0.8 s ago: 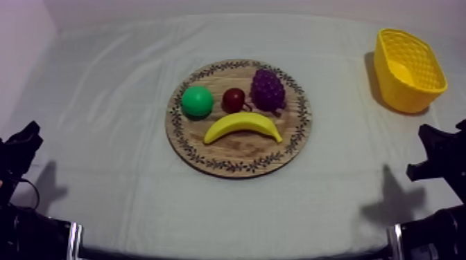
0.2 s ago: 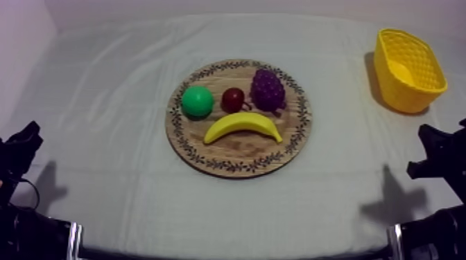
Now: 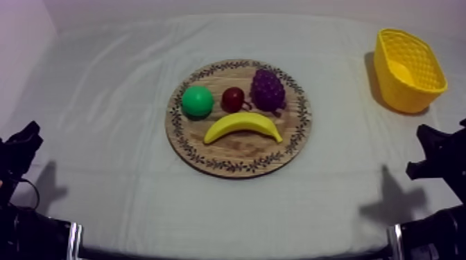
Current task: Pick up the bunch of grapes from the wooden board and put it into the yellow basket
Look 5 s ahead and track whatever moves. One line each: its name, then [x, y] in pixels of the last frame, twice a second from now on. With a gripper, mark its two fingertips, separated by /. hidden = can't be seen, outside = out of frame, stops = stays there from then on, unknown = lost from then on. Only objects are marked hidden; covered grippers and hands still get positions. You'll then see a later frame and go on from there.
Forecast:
purple bunch of grapes: [268, 91] [268, 91] [268, 91] [268, 91] [268, 91] [268, 91] [268, 91] [268, 91] [268, 91] [270, 90] [301, 53]
robot's right gripper: [429, 135]/[429, 135] [444, 90]/[445, 90] outside outside [330, 6]/[330, 6] [310, 16]/[319, 15] [281, 20]/[329, 14] [268, 66]/[311, 56] [261, 90]/[301, 78] [263, 96]/[292, 86] [292, 60]/[324, 52]

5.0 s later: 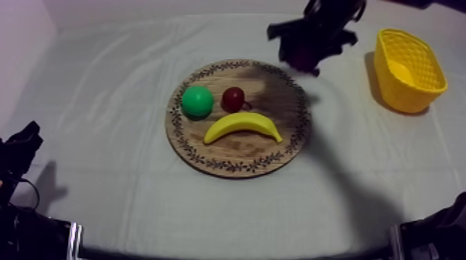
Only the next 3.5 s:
purple bunch of grapes: [301, 53] [378, 2] [386, 30] [394, 58] [401, 81] [402, 82] stops
robot's right gripper: [292, 60]/[324, 52] [370, 1]/[402, 4] [401, 31]/[431, 38] [405, 26]/[444, 37] [421, 13]/[446, 18] [442, 63]/[443, 63] [428, 128]/[429, 128] [427, 137]/[427, 136]

